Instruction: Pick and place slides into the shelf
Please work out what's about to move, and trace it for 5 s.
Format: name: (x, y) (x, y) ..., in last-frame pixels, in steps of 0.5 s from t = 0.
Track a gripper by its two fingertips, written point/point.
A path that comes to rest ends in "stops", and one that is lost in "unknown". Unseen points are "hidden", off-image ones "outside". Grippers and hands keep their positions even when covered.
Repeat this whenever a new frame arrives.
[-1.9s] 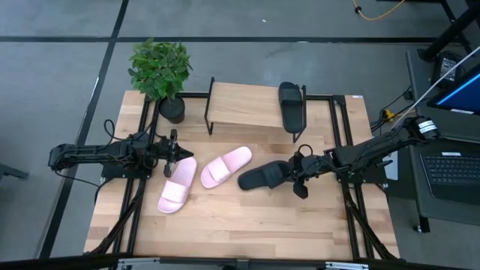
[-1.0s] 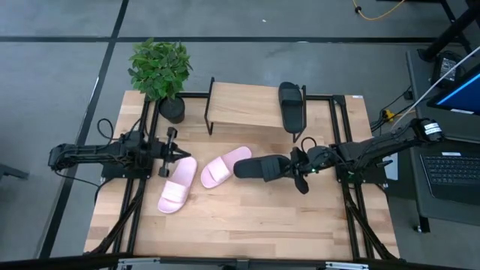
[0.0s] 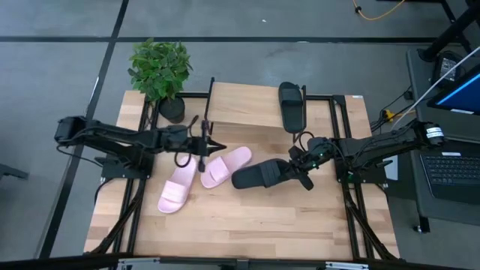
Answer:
robot's left gripper: (228, 147)/(228, 147) (242, 149)/(242, 149) (243, 150)/(243, 150) (243, 150)/(243, 151) (244, 150)/(243, 157) (247, 157)/(246, 163) (256, 156)/(255, 162) (259, 157)/(258, 163) (259, 158)/(258, 164) (259, 157)/(258, 163) (265, 157)/(264, 163)

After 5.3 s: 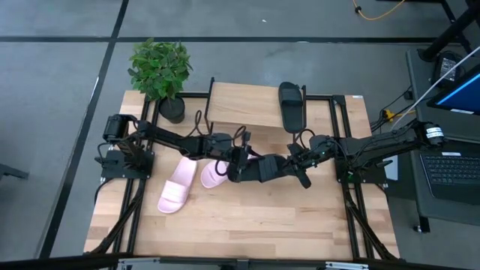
black slide sandal: (258, 168) (257, 165) (253, 159) (249, 149) (255, 126) (258, 108) (263, 101) stops
robot's left gripper: (265, 159)/(264, 163) (263, 154)/(263, 154) (258, 147)/(258, 147) (255, 139)/(255, 139) (252, 113)/(252, 113) (251, 94)/(251, 94) (257, 89)/(257, 89) (255, 88)/(255, 88) (254, 89)/(254, 89) (254, 93)/(254, 93) (253, 94)/(253, 94)
robot's right gripper: (276, 173)/(276, 173) (276, 174)/(275, 171) (276, 173)/(275, 168) (278, 174)/(278, 173) (276, 166)/(276, 166) (275, 156)/(275, 156) stops

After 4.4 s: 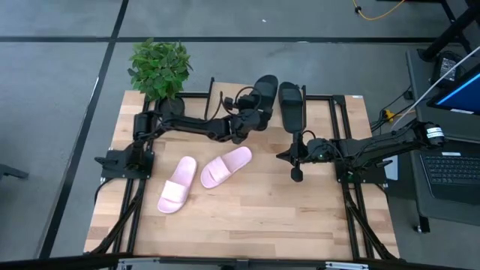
robot's left gripper: (253, 92)/(253, 92) (253, 93)/(253, 94) (255, 94)/(256, 94) (255, 93)/(256, 93) (253, 92)/(259, 94) (255, 93)/(261, 97) (256, 97)/(262, 101) (257, 99)/(263, 103) (258, 100)/(263, 105) (258, 99)/(263, 104) (258, 97)/(264, 101)

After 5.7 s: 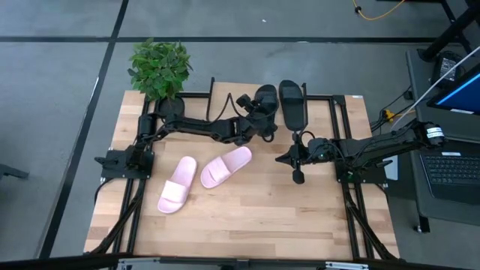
robot's left gripper: (264, 98)/(268, 104) (265, 99)/(269, 105) (266, 97)/(268, 103) (267, 90)/(270, 96) (274, 93)/(275, 99) (272, 102)/(271, 107) (267, 99)/(267, 104) (267, 100)/(267, 105) (267, 100)/(267, 105) (268, 99)/(267, 104) (265, 97)/(265, 98)

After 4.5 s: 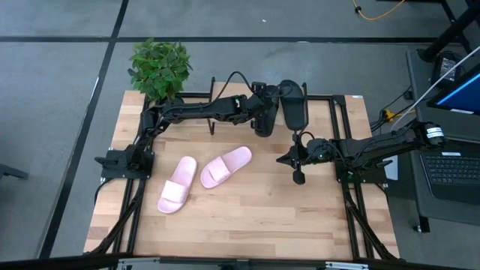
black slide sandal: (267, 111) (266, 109) (269, 105) (269, 104) (269, 103) (271, 103) (272, 102) (271, 102) stops
robot's left gripper: (268, 99)/(267, 104) (265, 97)/(265, 98) (266, 94)/(266, 94) (264, 92)/(265, 92) (264, 93)/(264, 93) (266, 90)/(266, 90) (273, 86)/(273, 86) (265, 90)/(265, 90) (264, 92)/(264, 92) (268, 95)/(268, 95) (269, 95)/(269, 95)

